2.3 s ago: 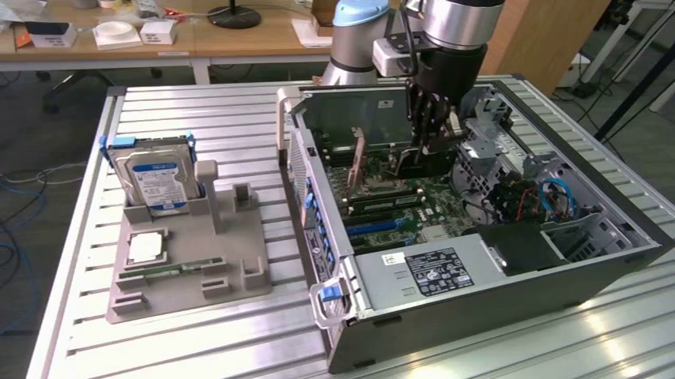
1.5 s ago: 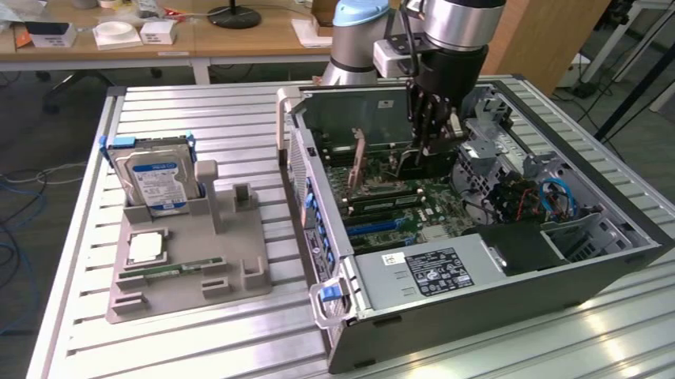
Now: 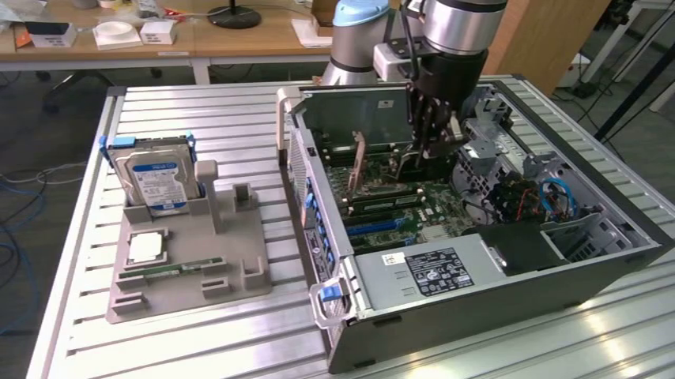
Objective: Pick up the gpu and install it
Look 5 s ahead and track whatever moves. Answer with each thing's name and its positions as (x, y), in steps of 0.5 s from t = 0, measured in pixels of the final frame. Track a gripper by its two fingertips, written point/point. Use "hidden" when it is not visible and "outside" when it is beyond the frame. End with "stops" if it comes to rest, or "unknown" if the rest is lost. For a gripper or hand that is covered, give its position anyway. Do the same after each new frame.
graphics card with black cooler: (404, 163) (403, 166) (402, 168) (401, 171) (400, 172) (399, 172) (399, 173) (398, 174) stops
gripper: (417, 159)/(421, 166) (416, 161)/(420, 169) (415, 165)/(419, 172) (414, 168)/(418, 176) (413, 169)/(417, 176) (412, 169)/(416, 176) (412, 169)/(416, 177) (411, 170)/(416, 178) stops

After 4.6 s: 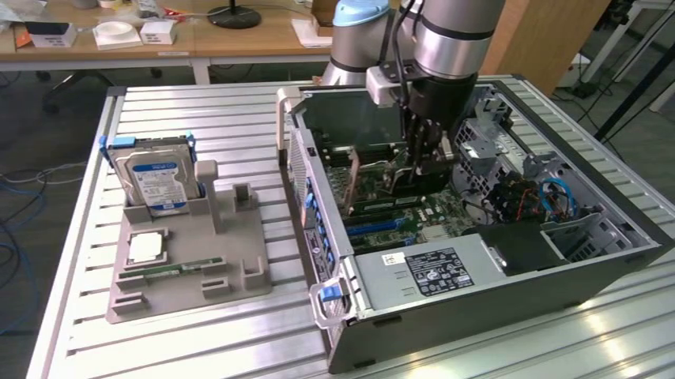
graphics card with black cooler: (398, 177) (397, 179) (397, 181) (396, 182) (395, 182) (395, 184) (395, 184) (394, 186) (393, 188) (391, 189) (388, 191)
gripper: (411, 174)/(415, 182) (409, 176)/(414, 183) (408, 177)/(412, 184) (408, 177)/(412, 185) (407, 178)/(411, 186) (407, 179)/(411, 187) (407, 180)/(411, 188) (407, 181)/(411, 189) (404, 183)/(408, 191) (401, 186)/(405, 193) (399, 188)/(403, 196)

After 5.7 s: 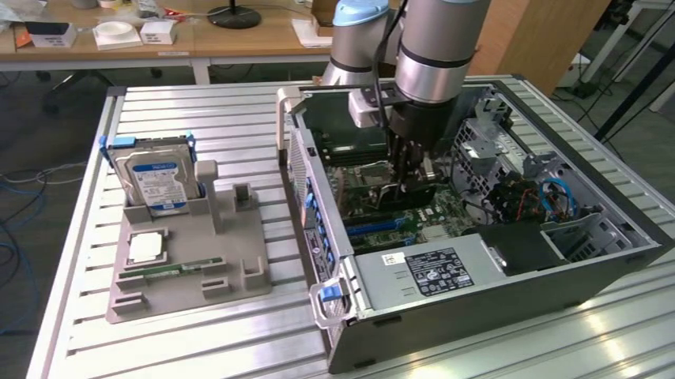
graphics card with black cooler: (385, 194) (384, 195) (383, 197) (381, 198) (379, 200) (378, 201) stops
gripper: (397, 190)/(400, 198) (396, 192)/(400, 200) (395, 194)/(398, 202) (393, 195)/(397, 203) (391, 196)/(395, 204) (390, 197)/(393, 205) stops

